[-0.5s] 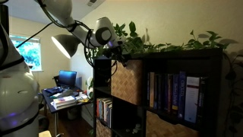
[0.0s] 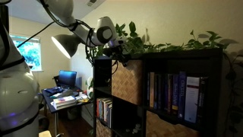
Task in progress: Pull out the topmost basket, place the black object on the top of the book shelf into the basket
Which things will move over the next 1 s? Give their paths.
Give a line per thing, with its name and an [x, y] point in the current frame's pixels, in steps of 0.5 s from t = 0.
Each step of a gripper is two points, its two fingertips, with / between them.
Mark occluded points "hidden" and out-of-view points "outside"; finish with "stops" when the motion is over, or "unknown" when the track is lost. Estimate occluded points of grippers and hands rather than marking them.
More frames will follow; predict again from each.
gripper: [125, 66]/[125, 66] [123, 59]/[120, 58] [122, 53]/[117, 53]

